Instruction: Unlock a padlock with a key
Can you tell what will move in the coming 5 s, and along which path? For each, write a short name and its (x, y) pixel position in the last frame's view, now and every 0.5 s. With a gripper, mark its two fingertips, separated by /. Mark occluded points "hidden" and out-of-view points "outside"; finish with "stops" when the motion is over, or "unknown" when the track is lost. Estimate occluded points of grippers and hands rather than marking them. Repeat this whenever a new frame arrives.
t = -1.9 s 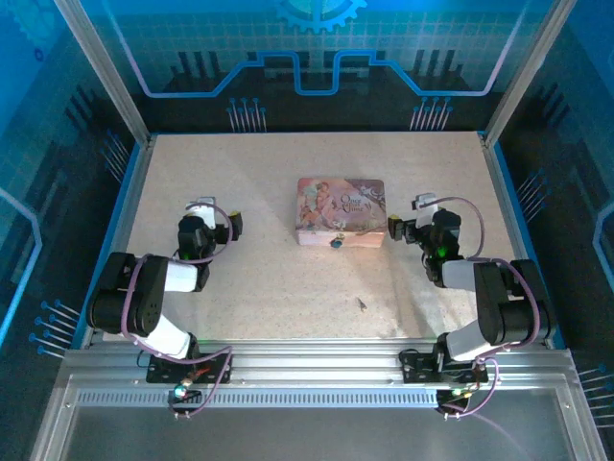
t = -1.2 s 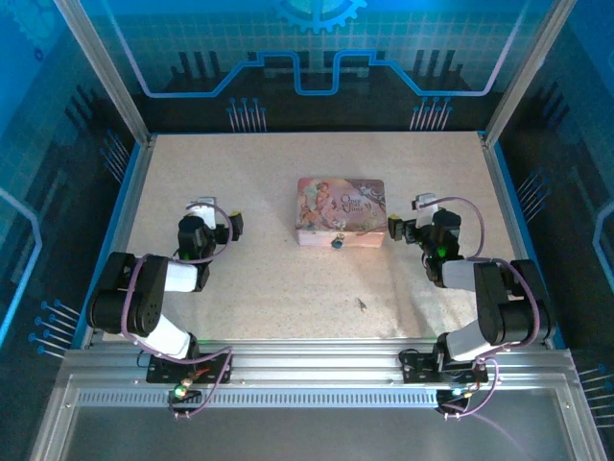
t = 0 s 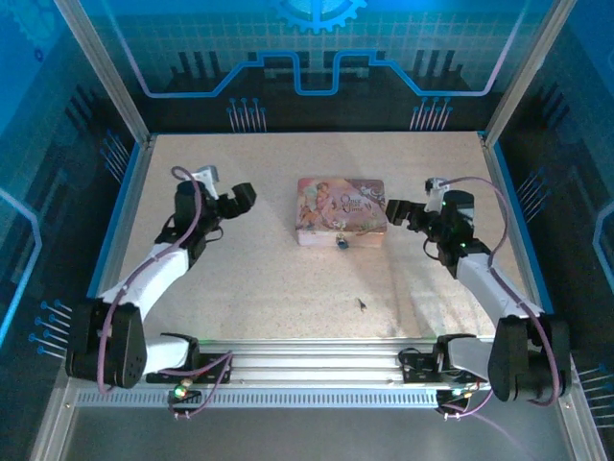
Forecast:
pink illustrated tin box: (342, 211) (342, 211) (341, 211) (320, 214) (309, 221) stops
small blue padlock: (342, 242) (341, 242) (341, 242) (326, 245) (319, 250) stops
robot's left gripper: (222, 194)/(250, 187) (284, 214)/(308, 207) (297, 219)/(320, 213) (281, 232)/(306, 226) (263, 240)/(289, 232) (256, 238)/(282, 231) (281, 269)/(308, 266) (294, 273)/(320, 269) stops
robot's right gripper: (396, 199)/(424, 206) (380, 201)/(403, 211) (364, 205)/(386, 213) (343, 201)/(366, 205) (330, 206)/(353, 208) (357, 204)/(384, 209) (360, 262)/(384, 274) (367, 290)/(383, 306) (363, 295)/(373, 305) (363, 297)/(371, 306) (364, 301)/(371, 308)

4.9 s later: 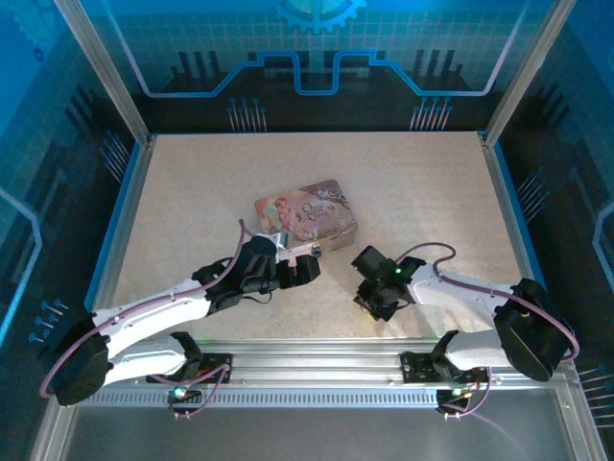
small metal key: (362, 304) hidden hidden hidden hidden (305, 245) (290, 252) (287, 253) (285, 253) (287, 249) (291, 244)
robot's left gripper: (292, 271)/(319, 266) (291, 270)/(318, 266) (288, 269)/(315, 264) (288, 273)/(309, 258) (294, 266)/(305, 243) (297, 268)/(297, 239) (297, 262)/(293, 237) (290, 257)/(286, 242) (285, 255)/(283, 247) (282, 252)/(282, 252) (280, 246)/(280, 246)
robot's right gripper: (364, 300)/(370, 307) (366, 304)/(368, 307) (366, 298)/(366, 298) (354, 274)/(354, 274) (334, 250)/(334, 251) (313, 241)/(313, 241) (295, 249)/(295, 249) (289, 252)/(289, 252) (290, 250)/(290, 250) (291, 252)/(291, 252) (300, 250)/(307, 254)

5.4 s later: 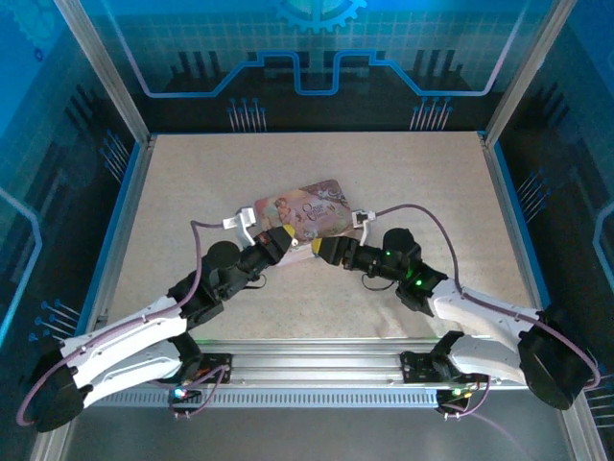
small metal key: (294, 240) (297, 234) (300, 228) (303, 224) (301, 225) (310, 225) (332, 240) (356, 259) (380, 279) (392, 288) (395, 291)
robot's left gripper: (290, 225)/(290, 225) (299, 212)/(299, 212) (298, 210)/(298, 210) (297, 210)/(297, 210) (295, 212)/(295, 212) (292, 215)/(298, 215) (285, 211)/(309, 209) (316, 208)/(345, 208) (344, 210)/(372, 213) (346, 216)/(372, 220) (347, 224)/(373, 232)
robot's right gripper: (316, 236)/(325, 239) (314, 229)/(317, 227) (309, 229)/(311, 227) (305, 223)/(306, 223) (306, 224)/(306, 224) (315, 223)/(315, 223) (349, 245)/(350, 245) (374, 273)/(374, 273) (387, 281)/(388, 281) (399, 288)/(399, 288) (402, 292)/(403, 292)

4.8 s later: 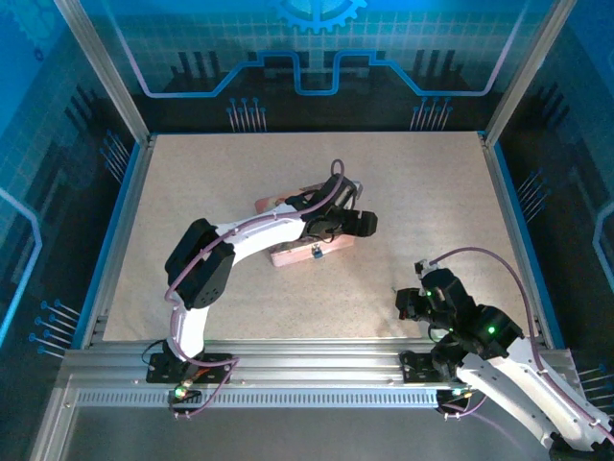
pink illustrated tin box: (306, 223) (308, 232) (308, 235) (308, 235) (308, 232) (308, 228) stops
small blue padlock: (317, 252) (304, 265) (302, 269) (301, 269) (299, 265) (295, 261) (295, 259) (295, 260) (295, 260) hidden hidden
small metal key: (395, 291) (395, 291) (380, 288) (357, 274) (345, 264) (331, 247) (322, 235) stops
robot's left gripper: (346, 218)/(372, 224) (344, 241)/(368, 252) (331, 242)/(358, 253) (276, 255)/(305, 254) (270, 254)/(298, 249) (271, 247)/(297, 245) (281, 262)/(304, 266) (286, 256)/(308, 262) (292, 256)/(311, 261) (294, 257)/(309, 261) (300, 257)/(313, 261)
robot's right gripper: (402, 291)/(402, 291) (402, 292)/(403, 292) (386, 288)/(387, 288) (363, 272)/(363, 272) (351, 263)/(351, 263) (338, 246)/(338, 246) (327, 235)/(327, 235) stops

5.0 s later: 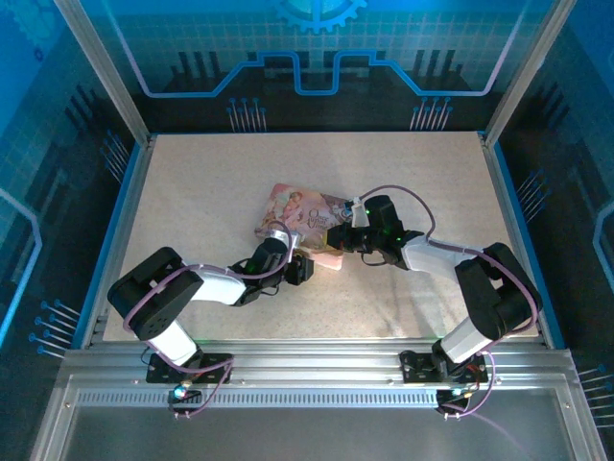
small metal key: (322, 235) (322, 235) (329, 239) (337, 269) (331, 273) (327, 271) (324, 268) (323, 267) (322, 265) stops
robot's left gripper: (300, 257)/(313, 261) (300, 258)/(308, 259) (306, 259)/(313, 260) (310, 262)/(316, 261) (313, 258)/(318, 257) stops
robot's right gripper: (327, 235)/(327, 235) (327, 235)/(327, 235) (336, 236)/(336, 236) (346, 267)/(346, 267) (336, 273)/(336, 273) (332, 268)/(332, 268) (330, 266)/(330, 266) (328, 263)/(329, 263) (328, 262)/(328, 262) stops

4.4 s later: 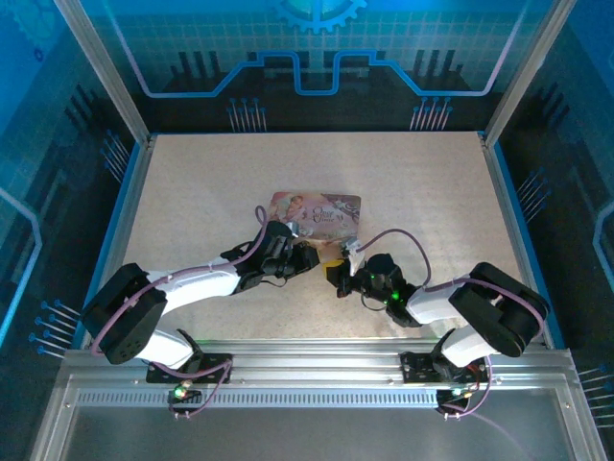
small metal key: (321, 264) (321, 262) (321, 260) (321, 258) (320, 256) (319, 255) (318, 255) (318, 255) (318, 253) (318, 251) (318, 247)
robot's left gripper: (315, 259)/(320, 257) (315, 257)/(320, 255) (315, 253)/(320, 251) (315, 254)/(320, 252) (315, 253)/(319, 251) (314, 252)/(319, 250) (312, 253)/(317, 250) (312, 253)/(317, 250) (312, 251)/(317, 248) (314, 249)/(319, 247) (315, 245)/(319, 243)
robot's right gripper: (327, 261)/(327, 261) (327, 259)/(327, 259) (329, 254)/(329, 254) (327, 255)/(328, 255) (326, 254)/(326, 254) (325, 253)/(326, 253) (322, 253)/(322, 253) (321, 253)/(321, 253) (322, 250)/(322, 249) (322, 247)/(322, 247) (321, 241)/(321, 241)

